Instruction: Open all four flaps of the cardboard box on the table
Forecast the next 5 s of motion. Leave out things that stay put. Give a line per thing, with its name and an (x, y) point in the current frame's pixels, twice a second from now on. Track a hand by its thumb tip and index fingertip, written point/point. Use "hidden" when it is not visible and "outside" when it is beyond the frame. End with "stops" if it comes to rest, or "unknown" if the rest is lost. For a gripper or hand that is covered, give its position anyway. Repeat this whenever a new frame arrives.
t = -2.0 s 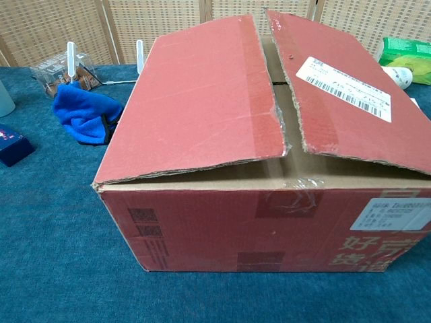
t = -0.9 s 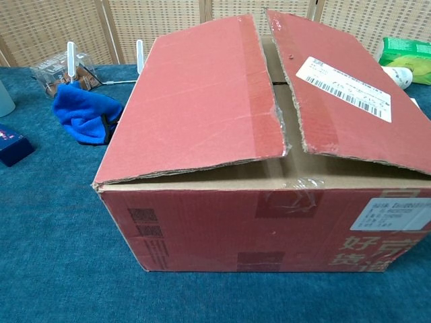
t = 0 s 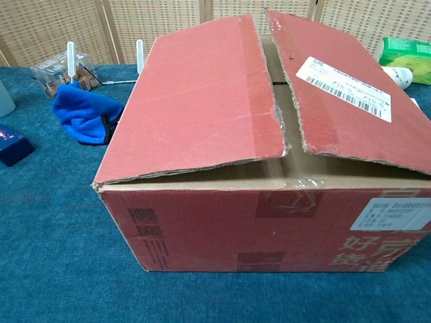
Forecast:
right robot hand: outside outside (430, 173)/(370, 6) (425, 187)/(340, 17) (400, 188)/(307, 21) (358, 184)/(271, 26) (340, 171)/(259, 24) (334, 130)/(269, 9) (362, 80)/(335, 0) (405, 50)/(403, 0) (416, 48)/(424, 0)

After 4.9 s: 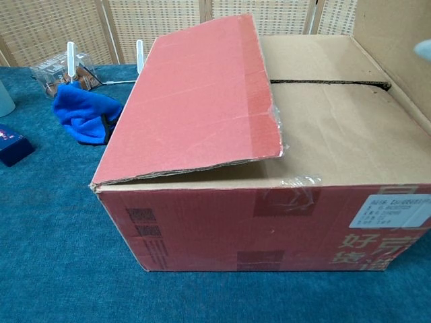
left robot hand: outside outside outside outside outside outside outside outside (22, 84)/(57, 0) (76, 66)/(118, 0) (164, 53)/(214, 10)

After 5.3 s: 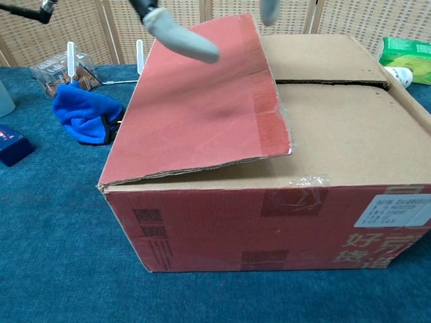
red cardboard box: (268, 149) (268, 149) (268, 149) (268, 149) (268, 149) (268, 149) (268, 149) (268, 149) (265, 148) (262, 148) (259, 149)
left robot hand: (216, 57)/(269, 23) (279, 91)/(318, 61) (333, 130)/(364, 97) (352, 151)/(374, 116) (344, 151)/(350, 118) (337, 134)/(326, 102) (349, 147)/(339, 110) (347, 168)/(339, 129) (327, 139)/(315, 104) (290, 79)/(279, 52) (232, 14)/(227, 0)

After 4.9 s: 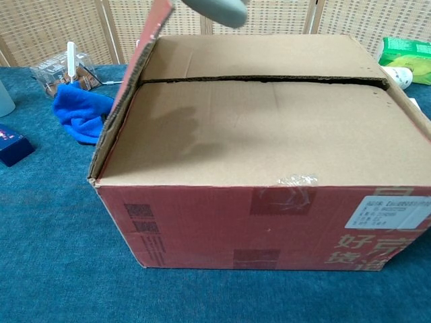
red cardboard box: (261, 149) (249, 145) (238, 142) (235, 144) (237, 148) (238, 149) (238, 149) (238, 149) (238, 149) (238, 149) (237, 145)
left robot hand: (242, 20)/(239, 0) (175, 4)/(173, 0) (108, 18)/(110, 8) (71, 57)/(73, 39) (53, 103)/(54, 87) (49, 111)/(55, 96) (62, 79)/(92, 50) (129, 82)/(189, 6) (187, 95)/(252, 20) (201, 83)/(264, 15) (205, 50)/(265, 0)

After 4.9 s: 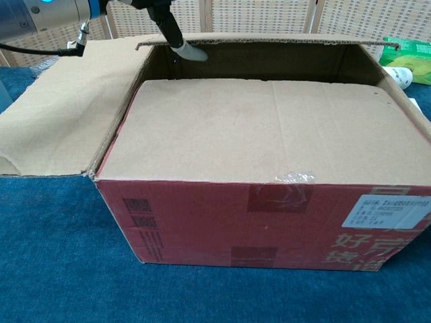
red cardboard box: (237, 147) (238, 136) (238, 136) (238, 136) (238, 136) (238, 137) (237, 143) stops
left robot hand: (205, 57)/(266, 0) (204, 27)/(263, 0) outside outside outside outside (202, 17)/(252, 5) (200, 59)/(247, 29) (211, 79)/(250, 51) (217, 95)/(249, 79) (224, 83)/(239, 73)

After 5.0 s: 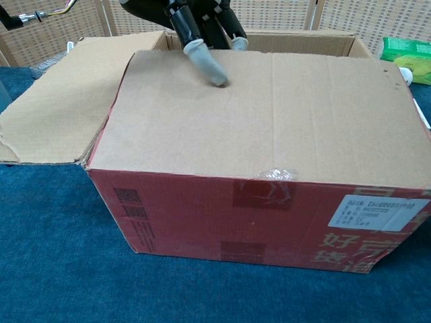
red cardboard box: (237, 145) (239, 143) (242, 137) (241, 134) (240, 133) (237, 133) (234, 133) (228, 131) (232, 186) (238, 185) (239, 184)
left robot hand: (224, 83)/(239, 73) (261, 50)/(259, 64) (290, 22)/(277, 52) (299, 6)/(288, 41) (304, 0)/(298, 37) (303, 0)/(306, 39) (303, 0)/(313, 44) (296, 0)/(320, 54) (273, 0)/(283, 75) (228, 0)/(219, 50) (160, 0)/(133, 18)

